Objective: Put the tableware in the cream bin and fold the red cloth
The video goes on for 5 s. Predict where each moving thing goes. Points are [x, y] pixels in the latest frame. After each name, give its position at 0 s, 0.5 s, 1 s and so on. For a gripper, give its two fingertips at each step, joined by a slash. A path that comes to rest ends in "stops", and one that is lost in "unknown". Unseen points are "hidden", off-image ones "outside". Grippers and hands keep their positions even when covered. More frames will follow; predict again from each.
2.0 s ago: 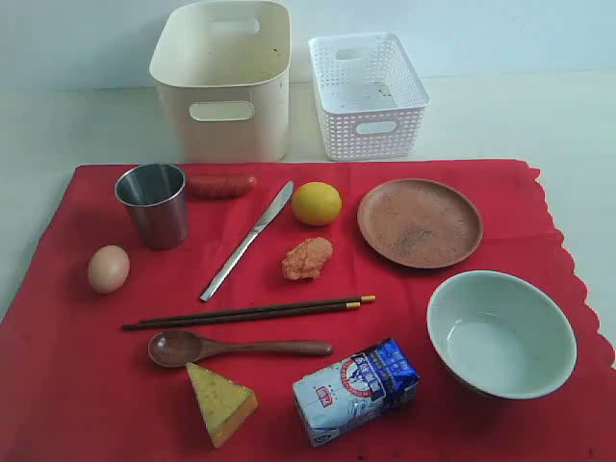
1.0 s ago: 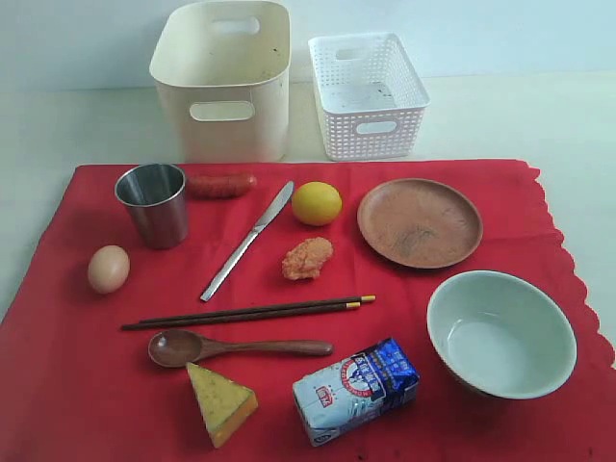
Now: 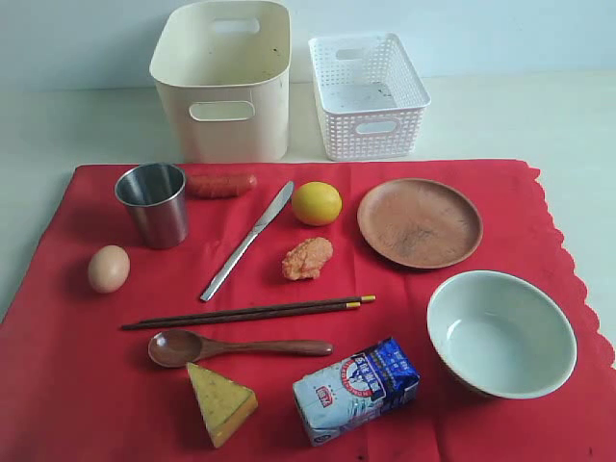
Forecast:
orange fried nugget: [307, 259] [307, 259] [307, 259] [307, 259] [307, 259] [307, 259] hidden hidden hidden hidden [364, 67]
robot's right gripper: outside outside outside [602, 190]/[602, 190] [395, 196]/[431, 191] [284, 255]/[347, 223] [275, 282]/[333, 250] [280, 276]/[331, 249] [307, 165]/[365, 143] [355, 67]/[413, 59] [336, 64]/[386, 57]

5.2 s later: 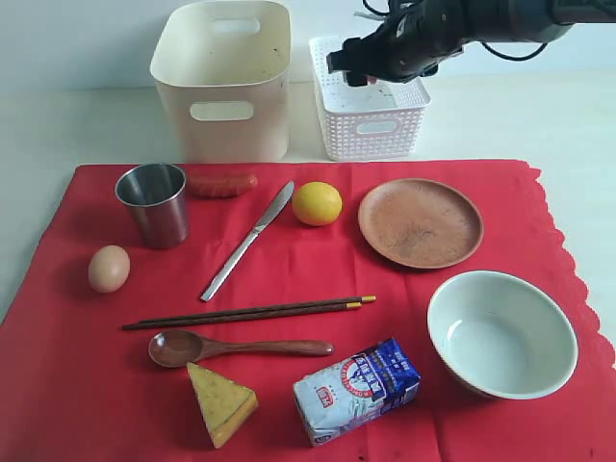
orange fried nugget: [364, 67] [360, 81] [360, 81] [355, 99] [353, 115] [354, 115] [354, 115] [354, 115] hidden hidden hidden
robot's right gripper: [344, 76]/[392, 70] [342, 88]/[389, 81] [342, 87]/[388, 80] [339, 87]/[391, 79] [348, 67]/[406, 58] outside [337, 60]/[338, 60] [263, 144]/[271, 135] [217, 181]/[241, 144] [216, 198]/[235, 162] [231, 199]/[241, 175]

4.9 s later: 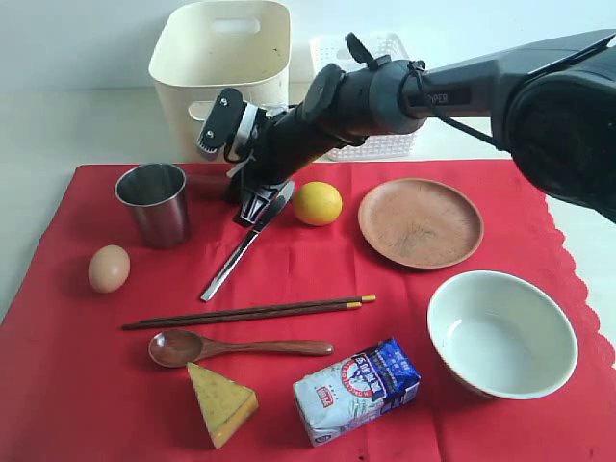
red sausage: [219, 185] [221, 185] [234, 156] [283, 117] [391, 73] [393, 81] [390, 107] [387, 115] [390, 115] hidden [390, 115]
robot's right gripper: [229, 201]/[240, 174] [233, 199]/[240, 175] [231, 164]/[237, 138] [287, 117]/[294, 89] [390, 71]/[408, 53] [385, 74]/[407, 62] [372, 72]/[418, 62] [380, 18]/[438, 7] [435, 67]/[435, 66] [327, 144]/[378, 112] [296, 213]/[350, 167]

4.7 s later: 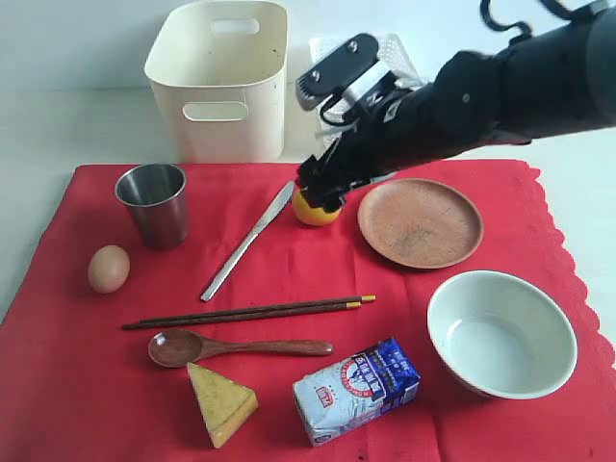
orange fried nugget: hidden [354, 115] [354, 115] hidden hidden [354, 115] [353, 114] [345, 108] [340, 103] [345, 105] [346, 106]
yellow lemon: [317, 203] [317, 203] [320, 201] [317, 175] [315, 137] hidden [366, 40] [369, 88] [372, 126] stops
robot's right gripper: [301, 186]/[358, 140] [293, 220]/[346, 175] [303, 219]/[335, 191] [302, 212]/[333, 185] [296, 161]/[331, 133] [329, 53]/[372, 35] [334, 59]/[374, 49] [334, 58]/[373, 52] [320, 41]/[384, 34] outside outside

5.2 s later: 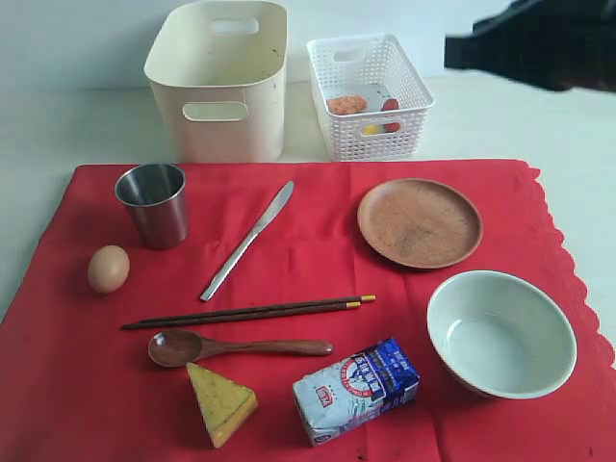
yellow cheese wedge: [221, 404] [221, 404] [221, 404] [221, 404] hidden hidden [196, 380] [318, 149] [371, 58] [364, 95] [361, 100]
robot's right gripper: [475, 41]/[475, 41] [418, 197]/[418, 196] [307, 294]/[308, 293] [195, 381]/[242, 323] [182, 441]/[236, 360] [196, 442]/[227, 386] [178, 419]/[210, 361] [276, 188]/[314, 161] [348, 70]/[385, 57] [339, 82]/[391, 64] [347, 31]/[398, 16]

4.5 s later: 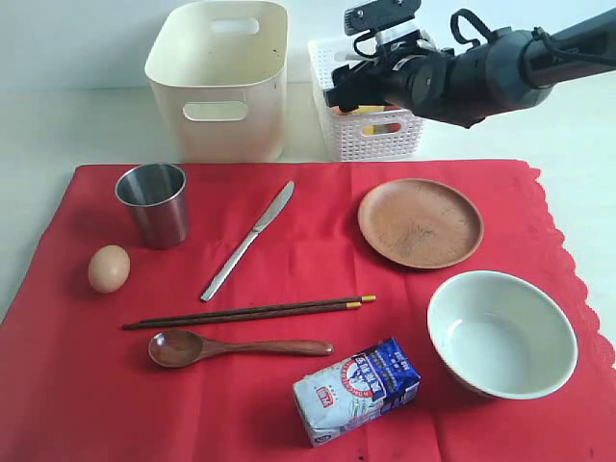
robot's right gripper: [337, 83]/[393, 64] [354, 25]/[399, 11] outside [311, 99]/[315, 97] [209, 180]/[253, 153] [182, 204]/[229, 180] [84, 295]/[136, 257] [48, 309]/[114, 258] [69, 306]/[124, 257] [83, 302]/[118, 270] [55, 228]/[97, 190]

